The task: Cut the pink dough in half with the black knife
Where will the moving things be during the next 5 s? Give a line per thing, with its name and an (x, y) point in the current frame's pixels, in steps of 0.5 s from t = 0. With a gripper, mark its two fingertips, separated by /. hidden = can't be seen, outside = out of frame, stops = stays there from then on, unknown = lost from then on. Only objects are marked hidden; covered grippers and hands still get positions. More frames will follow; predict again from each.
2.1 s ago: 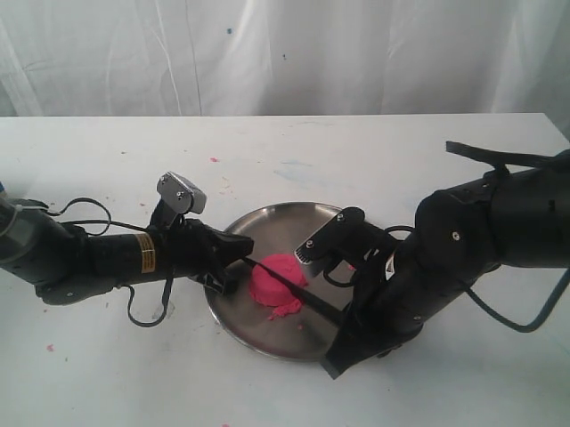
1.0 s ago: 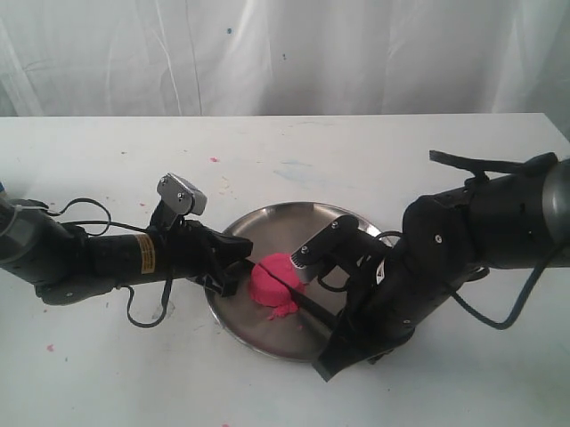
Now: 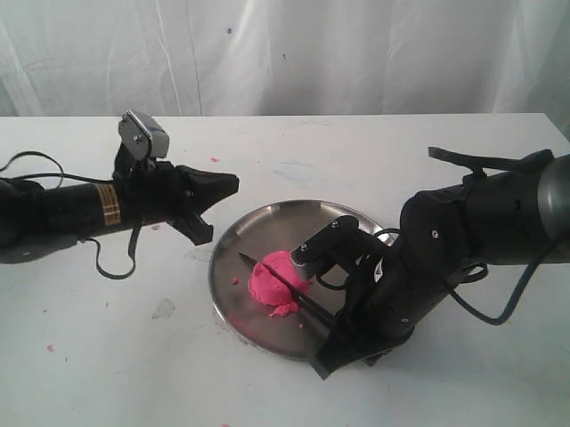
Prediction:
black knife: (308, 303) (308, 303) (306, 309) (299, 319) (324, 303) (338, 286) (346, 267) (361, 244) (353, 258) stops
pink dough half: (270, 288) (270, 288) (268, 295) (263, 311) stops
pink dough half: (288, 270) (288, 270) (291, 274) (293, 287) (309, 276) (320, 270) stops
round metal plate: (308, 280) (308, 280) (313, 284) (319, 294) stops
left gripper: (238, 182)/(208, 238) (120, 208)/(118, 263) (72, 220)/(71, 291) (17, 230)/(27, 302) (20, 229)/(30, 299) (20, 229)/(31, 298) (20, 230)/(32, 297) (20, 233)/(34, 296) (22, 232)/(36, 296) (27, 228)/(40, 293) (33, 225)/(44, 291)
right gripper: (320, 373)/(369, 361) (320, 372)/(369, 361) (322, 377)/(371, 366) (323, 389)/(372, 382) (334, 365)/(389, 359) (336, 343)/(398, 340) (337, 321)/(399, 322) (345, 295)/(406, 299) (332, 304)/(394, 313) (331, 303)/(393, 313) (373, 278)/(433, 292)

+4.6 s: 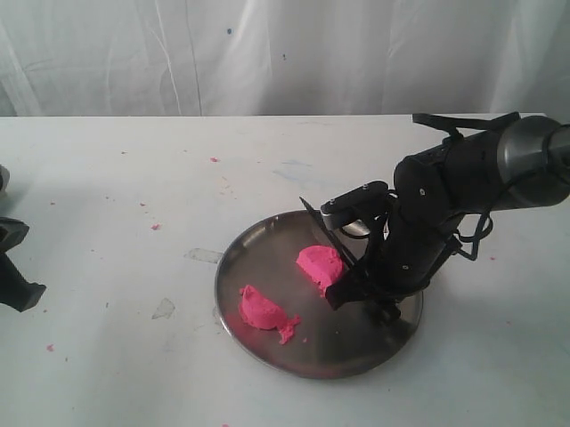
left gripper: (28, 228)/(41, 293) (34, 224)/(45, 290) (40, 221)/(48, 288) (44, 219)/(50, 287) (45, 219)/(51, 286) (45, 219)/(51, 286) (35, 206)/(41, 277) outside outside outside outside
right gripper: (331, 303)/(393, 313) (383, 272)/(444, 286) (434, 240)/(494, 260) outside outside outside outside outside outside outside outside

